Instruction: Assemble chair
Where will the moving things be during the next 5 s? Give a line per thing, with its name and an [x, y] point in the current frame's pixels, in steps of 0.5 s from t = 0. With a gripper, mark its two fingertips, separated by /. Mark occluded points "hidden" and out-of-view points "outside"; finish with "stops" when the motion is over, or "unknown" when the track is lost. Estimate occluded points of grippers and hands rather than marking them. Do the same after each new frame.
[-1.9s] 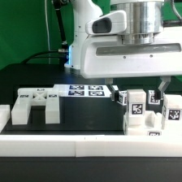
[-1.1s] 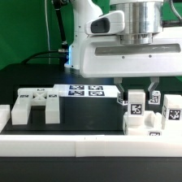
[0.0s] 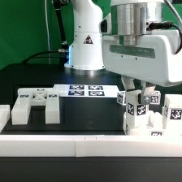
gripper: [133, 99]/[143, 103] [130, 98]/[146, 104] [124, 98]/[156, 103] [120, 101]/[156, 103] [119, 102]/[154, 101] [127, 102]/[144, 102] [127, 102]/[143, 103] [132, 101]/[144, 104] [136, 101]/[143, 105] [128, 99]/[149, 108] [123, 100]/[154, 106]

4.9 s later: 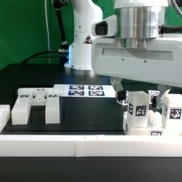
gripper: [124, 100]/[154, 106] [120, 102]/[155, 105] [119, 103]/[154, 103] [124, 103]/[147, 103] [127, 103]/[143, 104] [128, 102]/[142, 105] [131, 102]/[140, 106] [127, 100]/[145, 109] [120, 101]/[153, 107] [118, 103]/[153, 104] [120, 104]/[149, 103]

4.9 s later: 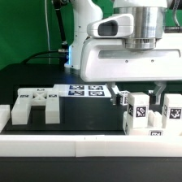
white chair leg: [138, 110] [135, 110] [134, 109] [137, 111] [138, 112] [138, 112] [138, 112] [138, 112] [138, 112] [136, 112] [135, 112]
gripper: [117, 104]/[152, 103] [127, 104]/[142, 104] [125, 103]/[141, 104] [130, 103]/[141, 107] [134, 103]/[140, 108] [131, 101]/[144, 110] [125, 103]/[154, 110] [121, 105]/[156, 108] [118, 106]/[153, 106] [126, 106]/[143, 106] [127, 106]/[143, 108]

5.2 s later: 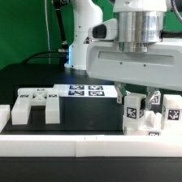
white chair leg: [135, 112] [138, 112] [138, 112] [138, 112] [138, 112] [138, 112] [138, 112] [134, 112] [129, 112] stops
white chair leg: [172, 113] [174, 112] [174, 112] [174, 112] [174, 112] [174, 112] [173, 112] [170, 113] [165, 115] stops
white chair seat: [151, 128] [152, 128] [152, 128] [152, 128] [152, 128] [152, 128] [152, 128] [149, 128] [146, 129] stops
gripper: [128, 105]/[143, 108] [135, 105]/[144, 109] [136, 105]/[143, 110] [126, 103]/[151, 112] [118, 105]/[151, 110] [116, 107]/[152, 109] [117, 106]/[151, 106] [126, 106]/[142, 107] [121, 105]/[136, 107] [114, 103]/[143, 107] [113, 94]/[146, 97]

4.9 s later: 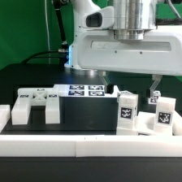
white chair leg: [128, 112] [128, 112] [128, 112] [128, 112] [128, 112] [127, 112] [126, 99] [122, 92] [117, 86] [112, 92] [106, 101]
white chair leg: [165, 115] [165, 115] [165, 115] [165, 115] [165, 115] [164, 115] [164, 104] [160, 96] [156, 90] [147, 97] [138, 109]
white chair seat: [145, 129] [145, 129] [145, 129] [145, 129] [145, 129] [145, 129] [143, 119] [139, 110] [135, 102] [131, 100] [128, 103]
gripper: [113, 94]/[146, 97] [112, 95]/[145, 98] [109, 104]/[141, 107] [111, 117]/[142, 122] [114, 121]/[135, 124] [122, 122]/[124, 122] [120, 115]/[122, 115] [113, 97]/[115, 97] [110, 93]/[112, 93] [106, 89]/[108, 89] [103, 86]/[105, 86]

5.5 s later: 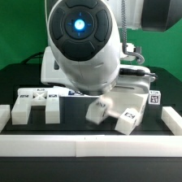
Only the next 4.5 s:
white chair leg: [99, 110] [99, 111] [99, 112] stops
white chair seat: [124, 106] [124, 104] [124, 102] [125, 101] stops
gripper: [98, 89]/[100, 89] [83, 88]/[111, 90] [66, 88]/[96, 90] [59, 88]/[90, 90] [51, 94]/[83, 92] [42, 93]/[74, 92] [33, 92]/[64, 91] [34, 95]/[65, 93] [35, 101]/[64, 99] [38, 107]/[66, 105]

